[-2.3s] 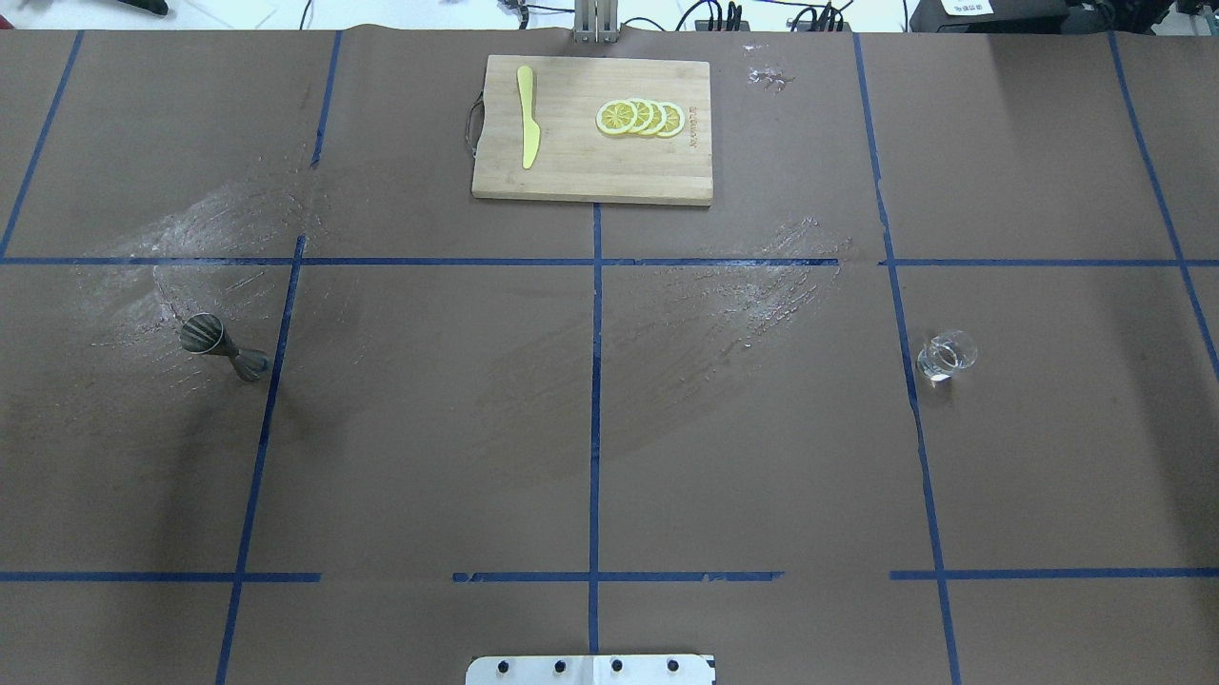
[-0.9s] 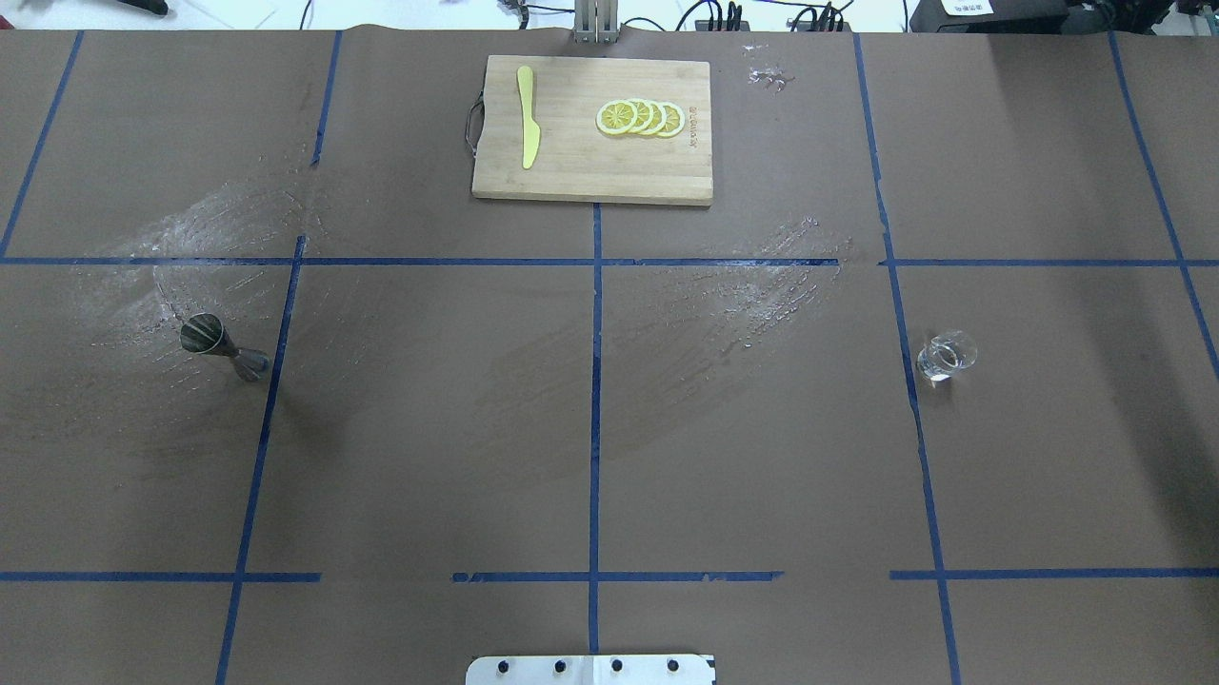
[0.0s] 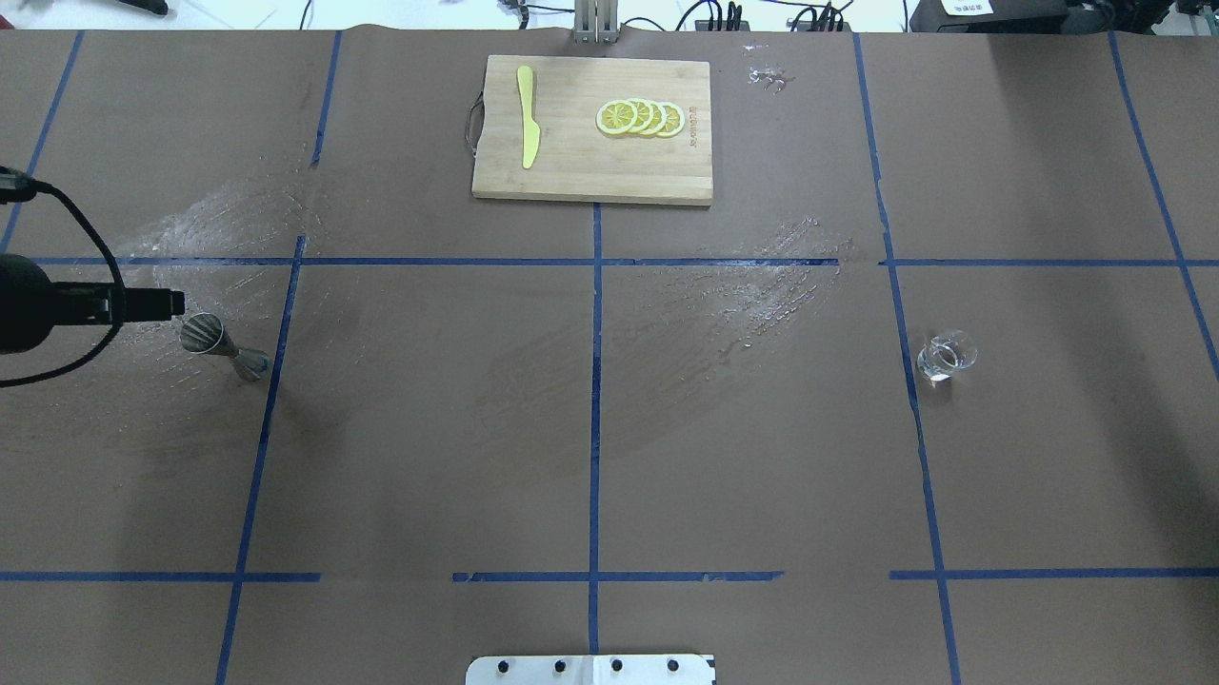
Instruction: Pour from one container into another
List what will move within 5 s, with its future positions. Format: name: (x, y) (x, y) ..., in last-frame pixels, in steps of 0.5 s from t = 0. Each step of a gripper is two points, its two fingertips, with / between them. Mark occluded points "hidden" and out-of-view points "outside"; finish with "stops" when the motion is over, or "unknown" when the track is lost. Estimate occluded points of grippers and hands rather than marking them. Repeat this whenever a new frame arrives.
robot's left gripper: (97, 302)/(179, 306) (139, 392)/(219, 388) (168, 398)/(243, 389) (191, 375)/(266, 366) (190, 367)/(262, 359) (207, 364)/(272, 357) (210, 357)/(265, 350) (209, 352)/(264, 345) (214, 348)/(264, 342) (206, 337)/(255, 330) (223, 332)/(254, 327)
robot's right gripper: outside outside outside (1200, 219)/outside (1129, 246)/(1213, 248) (1081, 268)/(1166, 272) (1062, 276)/(1148, 278) (1059, 292)/(1142, 294) (1021, 308)/(1104, 309) (985, 330)/(1067, 332) (972, 342)/(1054, 342)

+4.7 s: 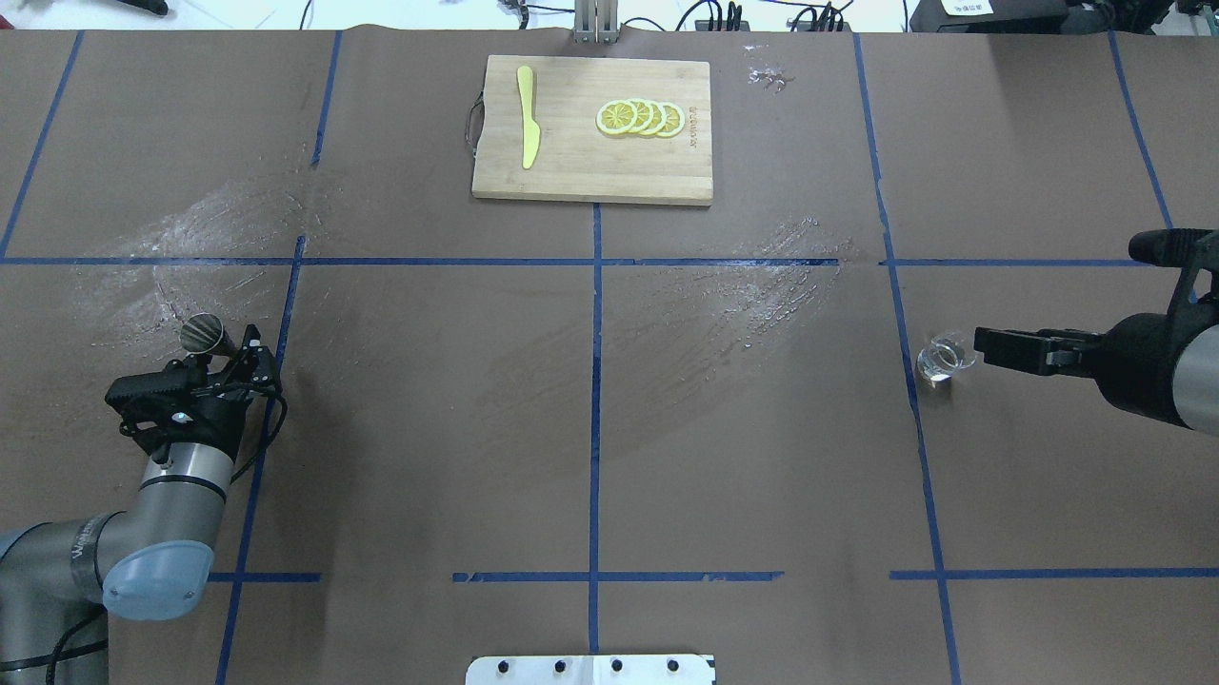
steel jigger: (225, 348) (222, 335) (209, 297) (214, 262) (234, 257) (241, 259) (244, 259) (245, 259) (246, 259) (248, 258) (260, 257)
robot's left gripper: (210, 335)/(257, 329) (231, 326)/(247, 324) (218, 271)/(236, 270) (228, 247)/(246, 247) (252, 245)/(269, 246) (254, 249)/(272, 250) (260, 248)/(277, 249) (262, 247)/(279, 248) (262, 248)/(279, 249) (262, 249)/(279, 250) (275, 245)/(292, 246)
robot's right gripper: (978, 337)/(1060, 338) (968, 344)/(1050, 344) (933, 361)/(1016, 362) (932, 355)/(1011, 355) (944, 361)/(1019, 359) (903, 363)/(972, 360) (904, 361)/(974, 359) (909, 356)/(977, 354) (915, 350)/(979, 349) (922, 346)/(964, 345) (926, 327)/(964, 324)

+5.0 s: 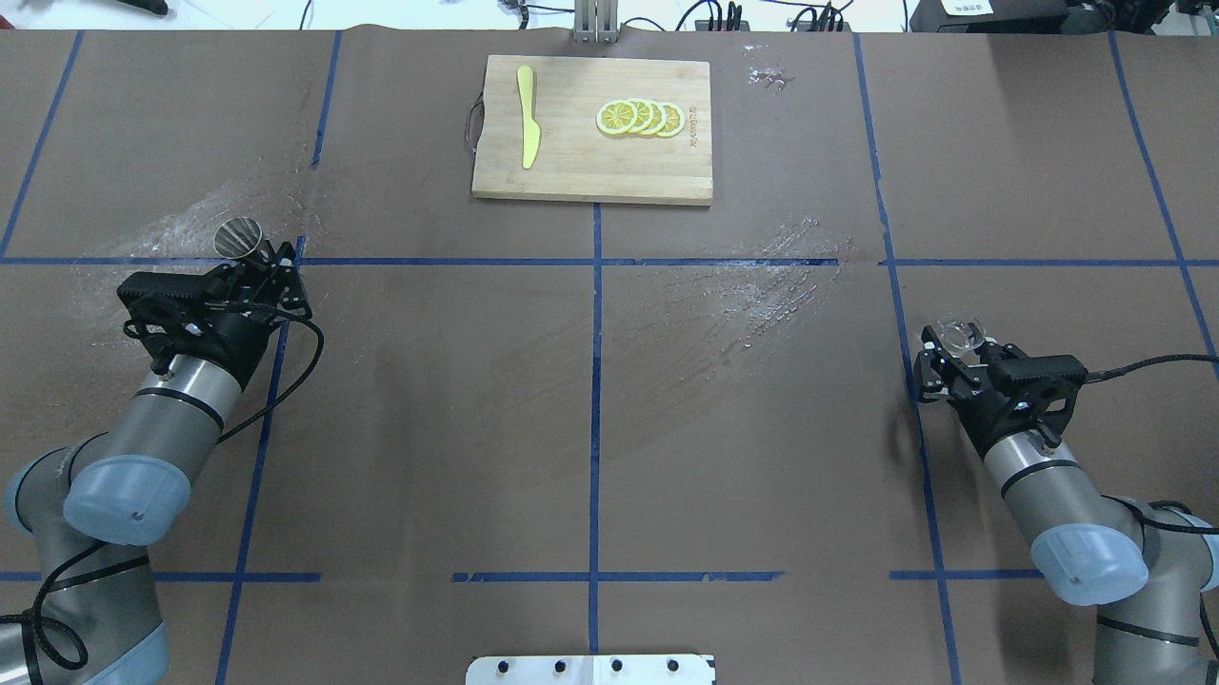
steel jigger: (257, 257) (325, 254) (442, 271) (546, 292) (588, 298) (623, 303) (624, 303) (627, 303) (630, 309) (634, 313) hidden
small clear glass cup: (956, 342) (961, 314) (920, 274) (857, 242) (811, 233) (767, 226) (738, 232) (707, 254) (684, 268) (671, 272) (670, 250)
robot's left gripper: (274, 245)/(291, 246) (365, 240)/(382, 242) (480, 264)/(496, 273) (567, 288)/(580, 299) (622, 297)/(634, 308) (628, 304)/(640, 315) (630, 304)/(641, 316) (632, 304)/(643, 315) (636, 308)/(647, 320) (646, 314)/(657, 326) (649, 314)/(660, 326)
robot's right gripper: (926, 328)/(963, 325) (928, 294)/(967, 286) (885, 271)/(924, 259) (824, 245)/(860, 224) (799, 240)/(833, 215) (737, 245)/(771, 214) (713, 262)/(743, 226) (696, 276)/(723, 236) (683, 268)/(707, 226) (682, 267)/(703, 224) (674, 261)/(691, 217)

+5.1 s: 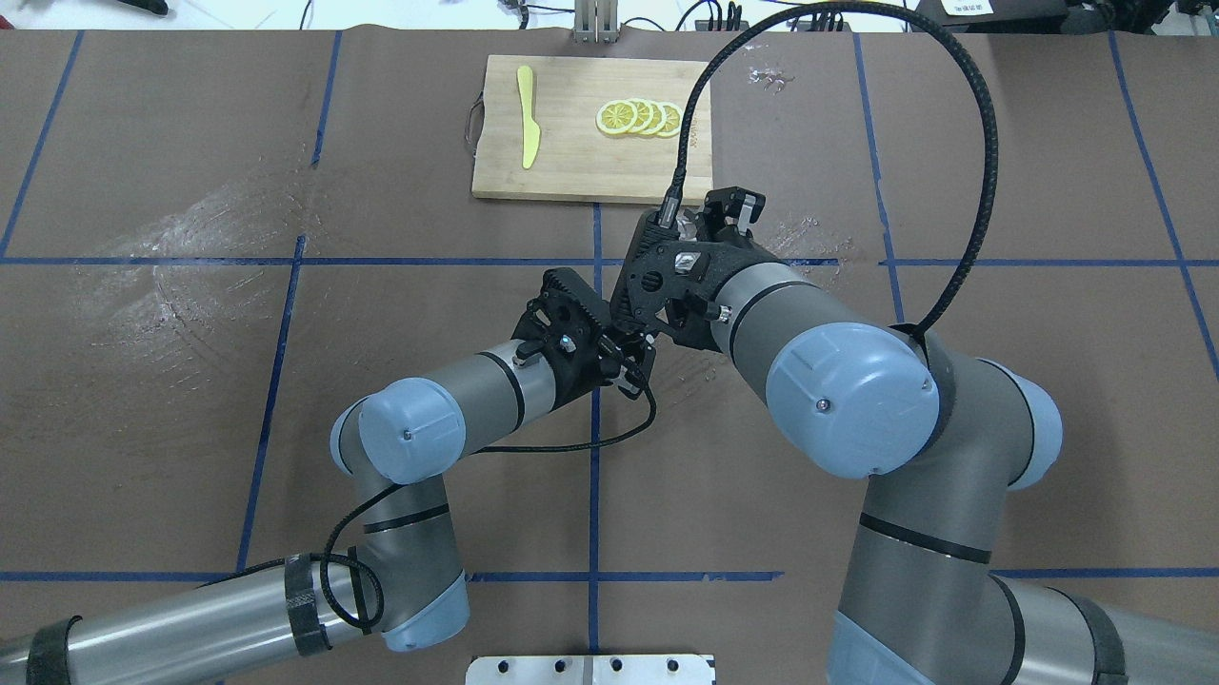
steel jigger: hidden hidden hidden hidden hidden hidden (619, 297) (575, 265) (473, 248) (345, 250) (217, 252)
small clear glass cup: (670, 244) (673, 237) (676, 232) (674, 231) (672, 239) (687, 227) (725, 190) (806, 181) (866, 192) (902, 210) (939, 228)
robot's left gripper: (649, 314)/(661, 326) (650, 313)/(662, 324) (649, 313)/(661, 324) (649, 313)/(660, 325) (650, 312)/(662, 324) (651, 310)/(663, 322) (640, 303)/(651, 314) (599, 265)/(612, 276) (489, 235)/(502, 245) (332, 228)/(347, 236) (184, 241)/(201, 243)
robot's right gripper: (672, 262)/(688, 216) (677, 259)/(691, 213) (686, 247)/(693, 200) (685, 244)/(691, 197) (672, 255)/(683, 209) (659, 265)/(681, 221) (698, 215)/(731, 172) (795, 191)/(842, 161) (847, 215)/(898, 204) (891, 227)/(940, 226) (916, 242)/(965, 243)

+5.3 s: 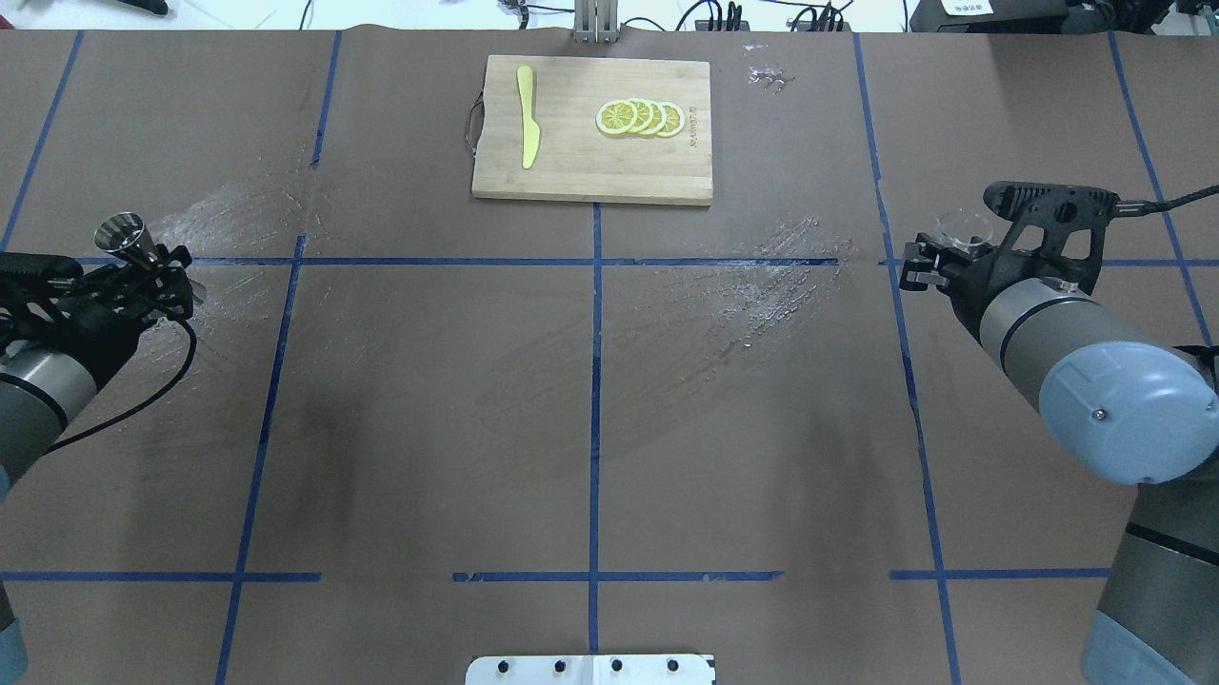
steel jigger: (149, 253) (170, 290) (192, 327) (207, 350) (215, 354) stops
small clear glass cup: (958, 238) (964, 250) (970, 262) (970, 272) (962, 282) (955, 294) (950, 311) (948, 331) (945, 352) (948, 369) (949, 377)
robot's left gripper: (171, 265)/(188, 265) (174, 308)/(192, 306) (207, 327)/(224, 326) (220, 333)/(239, 332) (209, 336)/(251, 333) (196, 346)/(271, 346) (192, 371)/(266, 379) (170, 411)/(244, 429) (151, 426)/(227, 451) (143, 421)/(222, 447) (138, 413)/(218, 438)
robot's right gripper: (929, 243)/(976, 247) (950, 249)/(993, 254) (938, 261)/(981, 265) (928, 272)/(971, 274) (924, 278)/(968, 280) (919, 287)/(963, 288) (916, 295)/(959, 296) (914, 312)/(957, 315) (911, 339)/(951, 343) (918, 356)/(956, 361) (918, 362)/(956, 366)

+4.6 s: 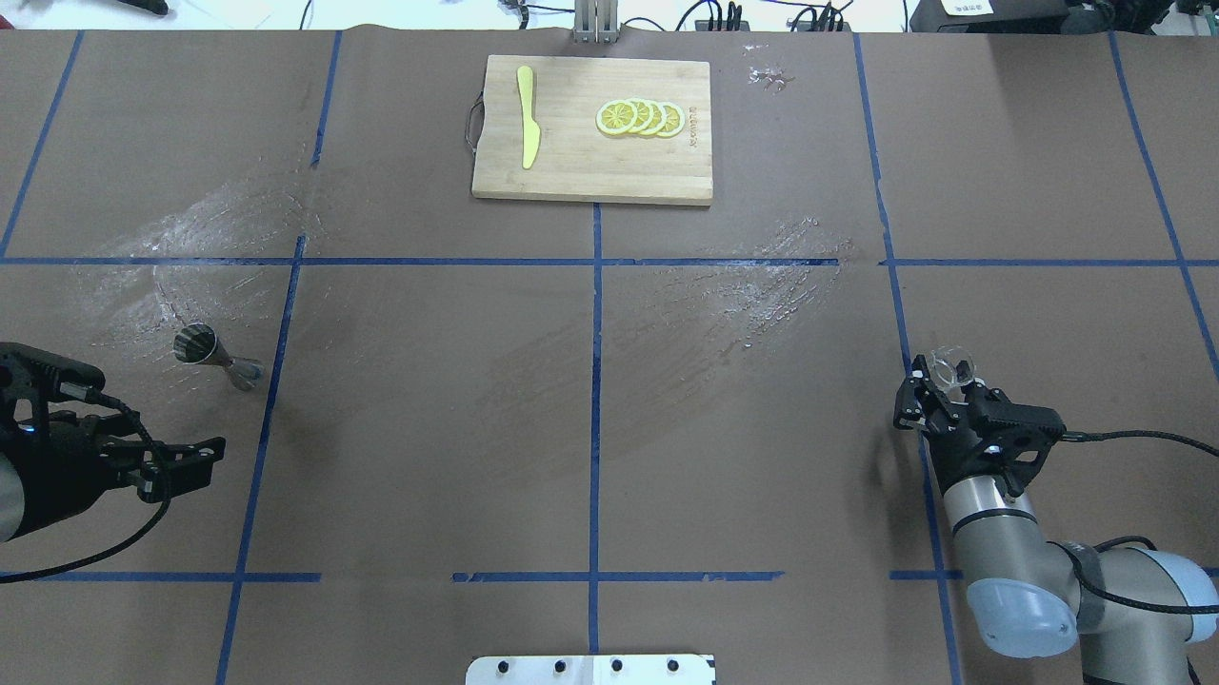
robot's left gripper: (142, 420)/(221, 446) (137, 412)/(217, 437) (136, 409)/(216, 434) (140, 408)/(220, 433) (144, 404)/(223, 428) (145, 380)/(225, 406) (133, 337)/(222, 371) (46, 220)/(137, 276) outside/(7, 182) outside outside
robot's right gripper: (918, 357)/(956, 362) (918, 362)/(955, 366) (905, 364)/(962, 370) (900, 368)/(971, 376) (913, 388)/(987, 392) (952, 457)/(1030, 456) (980, 512)/(1072, 509) (1009, 484)/(1109, 474) (1033, 388)/(1132, 362) (1156, 273)/outside outside

